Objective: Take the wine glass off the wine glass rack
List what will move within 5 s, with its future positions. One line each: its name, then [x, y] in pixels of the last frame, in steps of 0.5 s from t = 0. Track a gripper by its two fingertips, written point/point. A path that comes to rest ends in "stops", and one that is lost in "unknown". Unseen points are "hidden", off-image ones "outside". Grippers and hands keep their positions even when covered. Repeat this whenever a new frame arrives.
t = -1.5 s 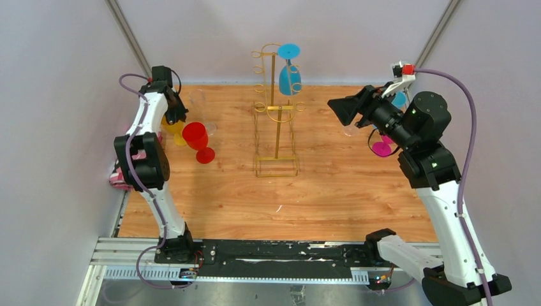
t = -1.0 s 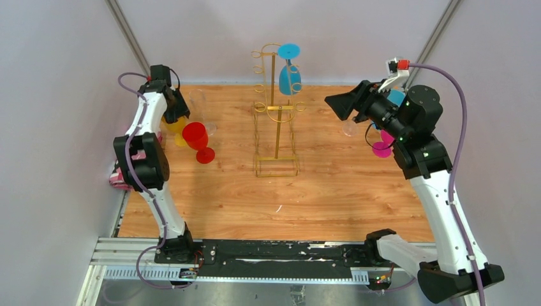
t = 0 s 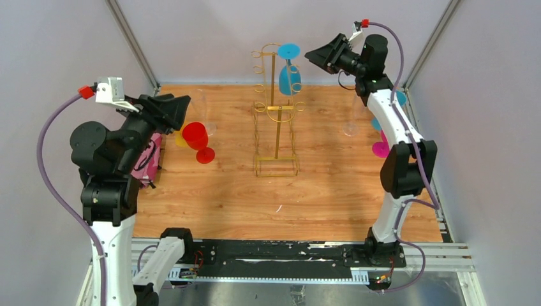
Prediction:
blue plastic wine glass: [290, 72] [289, 71] [288, 71] [287, 71] [288, 63] [291, 60] [305, 58] [304, 67] [308, 59] [311, 64] [340, 57]
gold wire glass rack: [276, 112] [275, 112] [275, 112] [275, 112] [275, 112] [277, 109] [284, 104] stops
robot's left gripper: [173, 94]/[189, 93] [172, 100]/[188, 100] [173, 102]/[189, 101] [172, 103]/[189, 103] [173, 104]/[190, 104] [174, 105]/[190, 105] [178, 107]/[194, 107] [180, 106]/[196, 106] [182, 107]/[197, 107] [184, 107]/[199, 106] [206, 103]/[218, 103]
robot's right gripper: [306, 55]/[310, 59] [302, 44]/[304, 48] [294, 47]/[296, 51] [292, 50]/[293, 52] [296, 48]/[296, 48] [301, 44]/[301, 44] [317, 41]/[317, 41] [316, 49]/[316, 49] [322, 40]/[322, 40] [326, 49]/[326, 49] [359, 42]/[359, 42]

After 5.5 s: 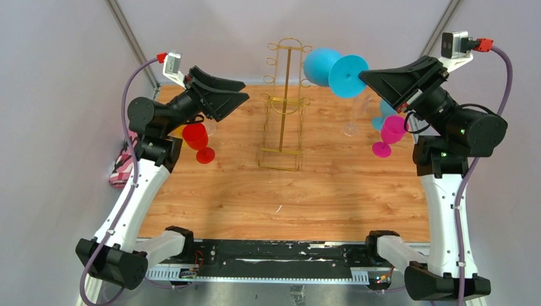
blue plastic wine glass: [335, 72] [289, 95] [268, 98] [242, 114] [219, 113] [160, 123] [169, 143] [173, 154] [175, 161] stops
robot's left gripper: [244, 84]/[248, 93] [254, 81]/[243, 93] [248, 104]/[234, 121] [237, 119]/[233, 125] [225, 121]/[224, 122] [162, 125]/[164, 124] [178, 171]/[180, 171] [188, 163]/[189, 162] [185, 159]/[186, 158] [182, 158]/[187, 156] [165, 135]/[177, 130]
robot's right gripper: [361, 71]/[361, 71] [322, 91]/[322, 91] [300, 85]/[300, 85] [283, 104]/[283, 104] [287, 109]/[281, 104] [315, 119]/[323, 107] [312, 125]/[325, 116] [310, 131]/[324, 123] [312, 127]/[327, 120] stops

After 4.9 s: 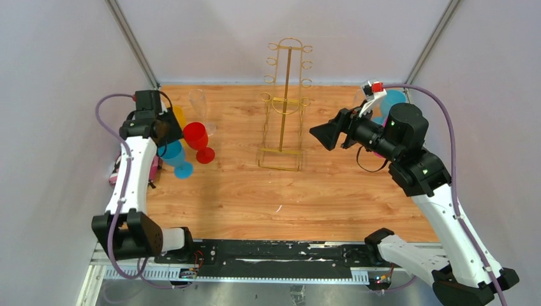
robot's left gripper: [169, 141]/[180, 136] [149, 120]/[168, 118] [166, 132]/[184, 139] stops
robot's right gripper: [311, 129]/[328, 121] [321, 126]/[342, 120] [347, 124]/[373, 122] [346, 126]/[373, 125] stops

